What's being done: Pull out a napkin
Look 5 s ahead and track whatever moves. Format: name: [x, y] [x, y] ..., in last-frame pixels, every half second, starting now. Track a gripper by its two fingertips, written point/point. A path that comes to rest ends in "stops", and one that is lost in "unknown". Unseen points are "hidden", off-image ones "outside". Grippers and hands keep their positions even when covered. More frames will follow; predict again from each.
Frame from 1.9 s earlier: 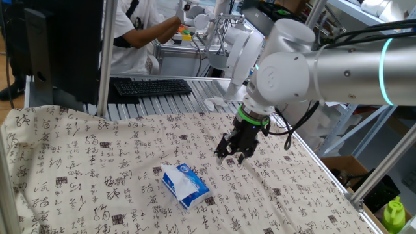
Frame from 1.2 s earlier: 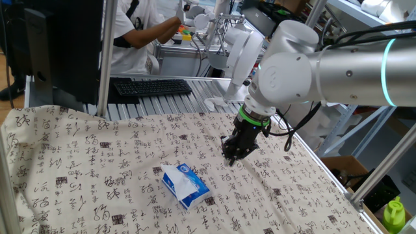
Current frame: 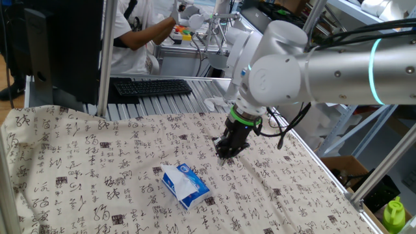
gripper: [219, 164]/[219, 164] [213, 163]/[213, 163] [208, 163]/[208, 163] [199, 166]/[199, 166] [191, 171]/[191, 171] [183, 174]/[183, 174] [177, 178]/[177, 178] [173, 180]/[177, 179] [166, 182]/[178, 178] [165, 184]/[176, 179] [170, 180]/[176, 177]

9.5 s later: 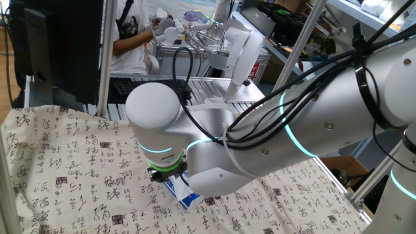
blue tissue pack: [186, 187] [186, 187] [186, 187] [186, 187] [186, 187] [186, 187] [186, 187] [185, 186] [181, 188] [177, 190] [177, 190]
gripper: [168, 180]/[174, 178] [168, 181]/[174, 178] [169, 181]/[174, 179] [169, 181]/[175, 179] [171, 182]/[177, 180] [173, 181]/[175, 180] [174, 181]/[174, 181] [172, 179]/[172, 179] [168, 177]/[168, 177] [169, 174]/[169, 174] [173, 170]/[173, 170]

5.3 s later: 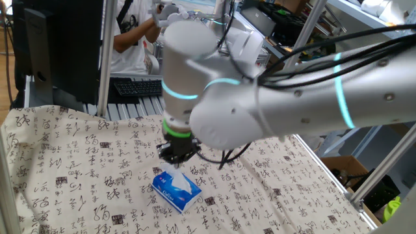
white napkin: [177, 177] [181, 176] [185, 177] [189, 179] [192, 181] [190, 193] [188, 205] [186, 216] [185, 224] [185, 232] [188, 233]
gripper: [177, 167]/[177, 167] [183, 163]/[183, 163] [192, 162]/[192, 162] [200, 162]/[200, 162] [204, 163]/[204, 163] [201, 175]/[201, 175] [197, 188]/[197, 188] [195, 202]/[195, 202] [196, 216]/[196, 216] [188, 226]/[188, 226] [181, 229]/[181, 229]

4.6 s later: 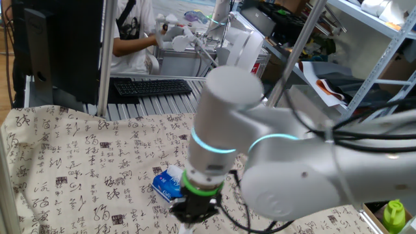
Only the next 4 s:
gripper: [185, 227]/[185, 227] [181, 230]/[181, 230] outside [177, 233]/[177, 233] [168, 227]/[176, 228] [167, 219]/[181, 221] [174, 212]/[187, 213] [184, 203]/[191, 203] [191, 200]/[192, 200]

